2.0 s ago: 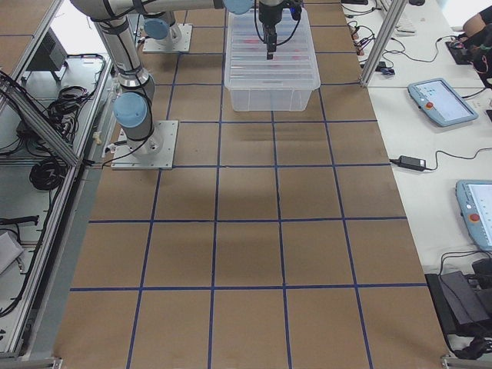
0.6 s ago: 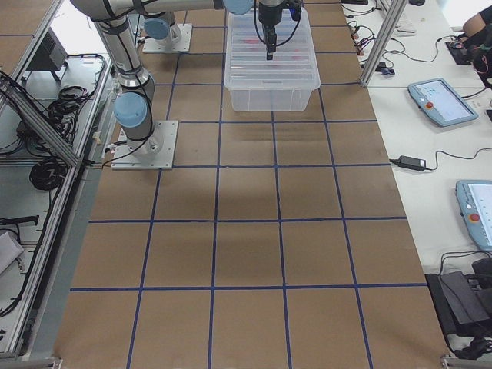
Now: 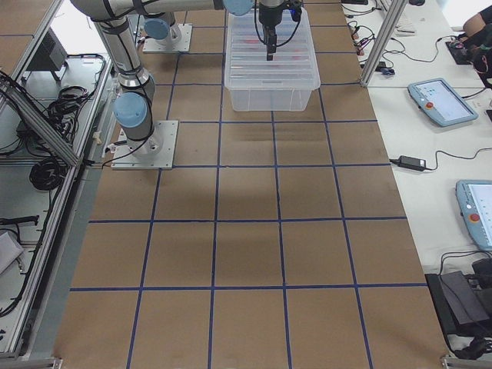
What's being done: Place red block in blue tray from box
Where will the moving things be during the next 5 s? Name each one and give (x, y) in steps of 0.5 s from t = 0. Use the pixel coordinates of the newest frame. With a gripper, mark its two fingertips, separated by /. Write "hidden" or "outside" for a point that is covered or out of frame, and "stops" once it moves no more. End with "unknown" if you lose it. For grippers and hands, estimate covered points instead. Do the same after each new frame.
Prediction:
clear plastic box lid: (271, 45) (271, 45) (271, 45) (271, 45) (271, 45) (271, 45) (271, 45) (271, 48) (272, 53) (273, 59) (273, 63)
robot's left gripper: outside outside outside outside outside outside outside outside outside outside outside/(268, 7)
robot's right gripper: (267, 45)/(270, 60) (267, 46)/(270, 61) (267, 51)/(270, 66) (270, 69)/(273, 84) (272, 78)/(274, 92) (272, 82)/(275, 96) (272, 85)/(274, 98) (271, 90)/(274, 103) (273, 97)/(275, 109) (275, 103)/(275, 116) (275, 110)/(275, 124)

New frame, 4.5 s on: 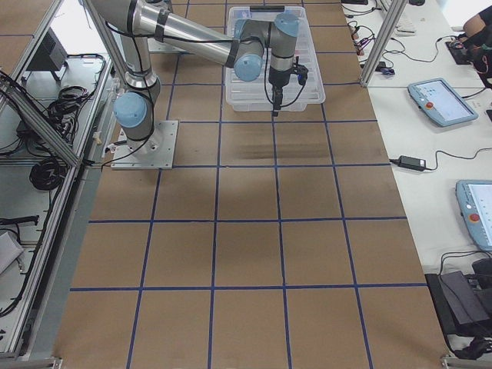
clear plastic box lid: (273, 58) (273, 63) (273, 67) (274, 72) stops
robot's left gripper: outside outside/(268, 7) (267, 2)/(266, 11) (267, 10)/(266, 19) (267, 20)/(267, 29) (271, 28)/(271, 37) (271, 33)/(272, 42) (271, 36)/(271, 46) (272, 39)/(272, 48) (272, 41)/(272, 49) (273, 41)/(273, 45)
robot's right gripper: (275, 102)/(275, 116) (275, 110)/(275, 123) (275, 115)/(276, 128) (275, 119)/(275, 132) (276, 118)/(276, 131) (285, 74)/(288, 89) (277, 46)/(279, 62) (275, 45)/(277, 61) stops

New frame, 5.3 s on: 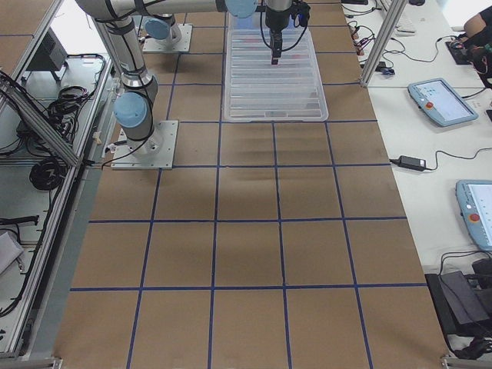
clear plastic box lid: (274, 72) (274, 72) (274, 72) (274, 72) (274, 72) (274, 70) (273, 68) (273, 65) (272, 58) (272, 51) (271, 45)
robot's left gripper: (274, 38)/(275, 42) (277, 28)/(278, 31) (278, 4)/(278, 8) outside (272, 4)/(272, 7) (268, 14)/(268, 17) outside/(273, 2) outside outside outside outside
robot's right gripper: (273, 48)/(275, 64) (273, 48)/(275, 64) (273, 48)/(275, 64) (275, 60)/(276, 76) (273, 100)/(276, 120) (267, 128)/(269, 147) (269, 123)/(271, 142) (269, 120)/(271, 138) (271, 105)/(273, 122) (272, 89)/(275, 104) (277, 76)/(281, 91)

